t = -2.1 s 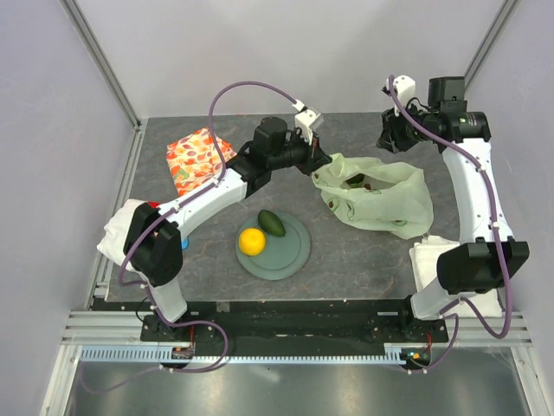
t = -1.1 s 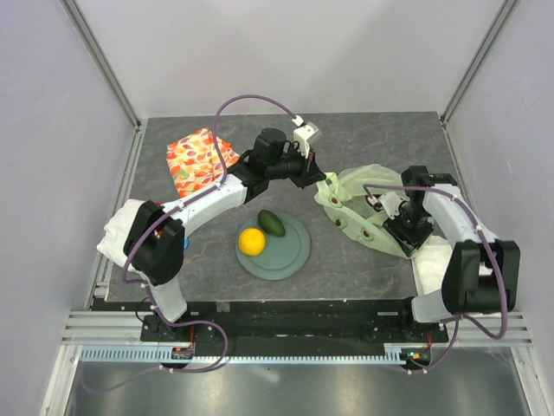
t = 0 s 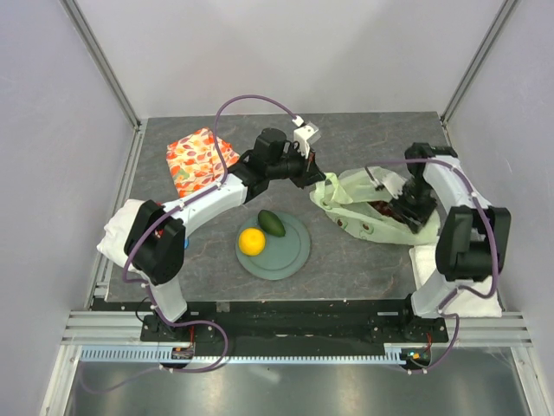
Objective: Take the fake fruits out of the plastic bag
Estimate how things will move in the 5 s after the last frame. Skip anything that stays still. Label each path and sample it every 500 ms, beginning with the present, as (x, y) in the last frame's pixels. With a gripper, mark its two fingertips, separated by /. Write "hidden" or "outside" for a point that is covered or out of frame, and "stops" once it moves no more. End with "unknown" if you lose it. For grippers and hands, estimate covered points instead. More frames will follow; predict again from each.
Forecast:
light green plastic bag: (377, 206) (381, 209) (381, 208) (379, 206) (379, 205) (386, 203) (391, 198) stops
bunch of dark red grapes: (387, 210) (387, 213) (403, 214) hidden (400, 211) (403, 201) (396, 193) hidden hidden hidden (398, 197)
robot's left gripper: (326, 177)/(326, 177) (328, 176)/(328, 176) (332, 170)/(332, 170) (327, 158)/(327, 158) (326, 159)/(326, 159) (329, 173)/(329, 173) (336, 167)/(336, 167) (340, 173)/(340, 173) (342, 161)/(342, 161) stops
robot's right gripper: (414, 234)/(420, 226) (418, 217)/(429, 206) (394, 194)/(401, 184) (368, 211)/(371, 205) (371, 207)/(375, 203) (405, 201)/(417, 194) (421, 190)/(437, 184) (422, 200)/(432, 197) (415, 159)/(421, 158) (406, 197)/(415, 194) (426, 222)/(441, 214)

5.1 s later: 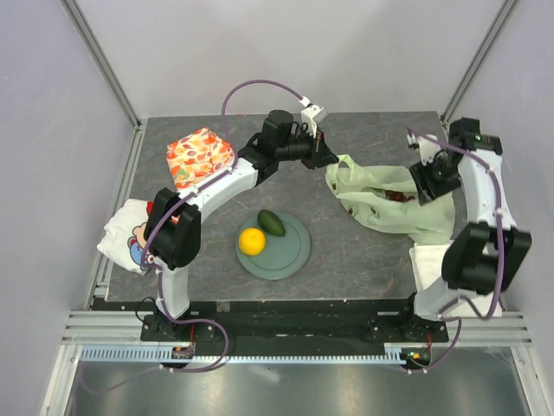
light green plastic bag: (394, 198) (392, 198) (389, 198) (387, 196) (382, 185) (372, 173) (363, 164) (362, 159) stops
bunch of dark red grapes: (398, 197) (400, 198) (402, 198) (400, 195) (390, 186) (357, 196) (325, 215) (303, 235) (299, 237) (297, 238) (295, 238)
dark purple mangosteen: hidden hidden hidden hidden (375, 173) hidden hidden (357, 146) stops
robot's left gripper: (338, 160)/(338, 160) (339, 159)/(339, 159) (339, 161)/(339, 161) (336, 167)/(336, 167) (328, 137)/(328, 137) (315, 124)/(315, 124) (305, 122)/(305, 122) (295, 117)/(295, 117) stops
robot's right gripper: (420, 203)/(433, 197) (393, 191)/(404, 184) (388, 211)/(401, 201) (400, 208)/(405, 204) (384, 140)/(384, 140) (365, 157)/(365, 157) (318, 208)/(318, 208) (296, 226)/(296, 226) (289, 228)/(289, 228) (281, 228)/(281, 228) (275, 238)/(276, 233)

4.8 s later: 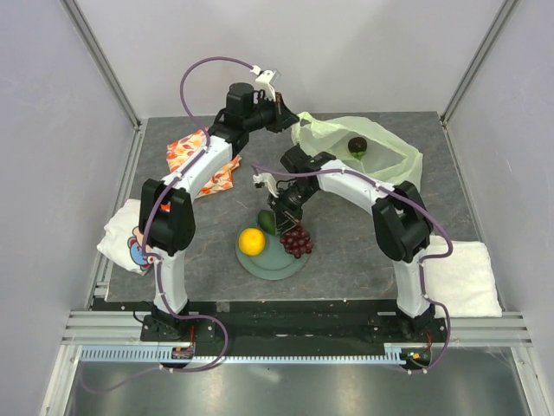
light green plastic bag: (363, 158) (364, 160) (363, 162) (353, 166) (347, 163) (348, 152) (350, 141) (346, 142) (342, 143) (357, 165) (369, 186)
dark purple mangosteen: (357, 146) hidden hidden (355, 153) (351, 147) hidden hidden (322, 129) (321, 130) (340, 154) (356, 177)
robot's left gripper: (299, 118)/(299, 118) (300, 119)/(300, 119) (300, 120)/(300, 120) (305, 128)/(305, 128) (306, 130)/(306, 130) (307, 136)/(307, 136) (307, 145)/(307, 145) (308, 144)/(308, 144) (308, 141)/(308, 141) (299, 158)/(299, 158) (310, 170)/(310, 170)
robot's right gripper: (277, 234)/(277, 234) (272, 234)/(276, 222) (303, 189)/(310, 176) (333, 166)/(341, 158) (343, 150)/(358, 138) (337, 143)/(355, 129) (326, 139)/(338, 129) (333, 142)/(335, 141) (343, 147)/(348, 143) (388, 191)/(395, 185) (351, 187)/(357, 181)

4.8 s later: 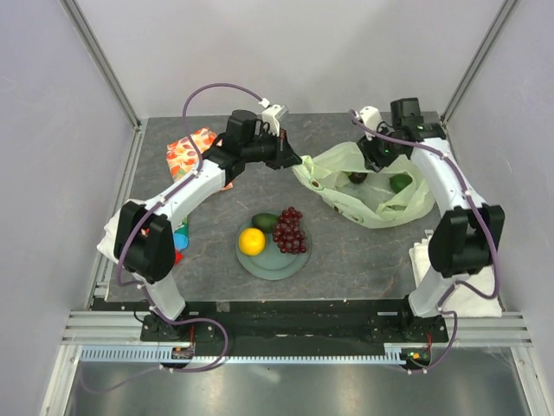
light green plastic bag: (370, 185) (368, 188) (360, 184) (358, 183) (361, 179) (365, 175) stops
dark purple mangosteen: (357, 176) (356, 179) (357, 181) (353, 184) hidden hidden hidden hidden hidden hidden (273, 260)
green lime: (400, 183) (400, 183) (398, 180) hidden hidden (393, 169) (393, 172) (393, 172) (393, 172) hidden hidden
robot's left gripper: (302, 161)/(302, 161) (311, 172)/(311, 172) (313, 173)/(313, 173) (313, 173)/(313, 173) (313, 172)/(313, 172) (307, 155)/(307, 155) (298, 150)/(302, 150) (259, 138)/(267, 137) (245, 146)/(253, 146) (243, 135)/(252, 135) (273, 129)/(285, 133)
robot's right gripper: (366, 167)/(374, 160) (350, 187)/(359, 180) (343, 179)/(362, 167) (340, 186)/(359, 173) (348, 185)/(361, 175) (324, 174)/(336, 156) (275, 269)/(269, 248) (272, 278)/(263, 258) (277, 280)/(264, 255) (260, 264)/(248, 234) (342, 191)/(356, 167)

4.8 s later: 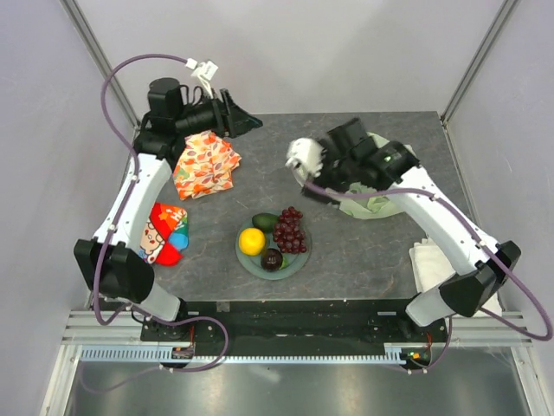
light green plastic bag: (364, 175) (365, 176) (367, 178) (367, 179) (367, 179) (369, 175) (372, 171) (369, 169) (366, 168) (369, 171) (378, 173)
robot's left gripper: (251, 121)/(263, 123) (286, 162)/(300, 164) (302, 177)/(302, 177) (309, 181)/(309, 181) (310, 185)/(310, 185) (311, 173)/(311, 173) (312, 162)/(312, 162) (311, 169)/(311, 169) (311, 169)/(311, 169) (313, 167)/(313, 167) (320, 165)/(320, 165)
robot's right gripper: (317, 201)/(325, 170) (351, 185)/(364, 172) (393, 194)/(409, 184) (397, 190)/(417, 177) (389, 186)/(407, 174) (379, 165)/(388, 159) (372, 182)/(383, 173) (363, 165)/(378, 155) (373, 167)/(389, 154) (384, 176)/(398, 165) (376, 155)/(383, 151)

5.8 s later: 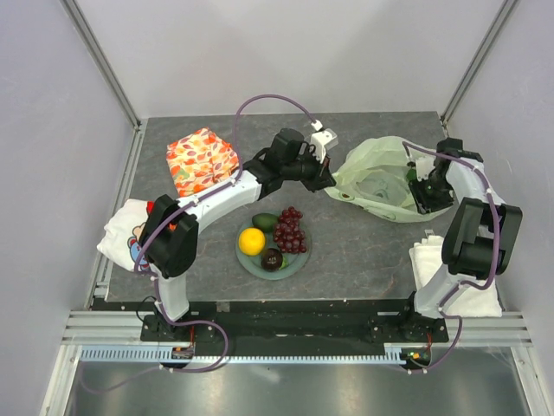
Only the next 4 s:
robot's right gripper: (419, 218)/(430, 215) (403, 179)/(416, 173) (390, 177)/(407, 169) (406, 178)/(426, 166) (411, 186)/(420, 180) (384, 167)/(389, 165) (357, 181)/(367, 177) (379, 190)/(391, 183) (401, 189)/(418, 177)

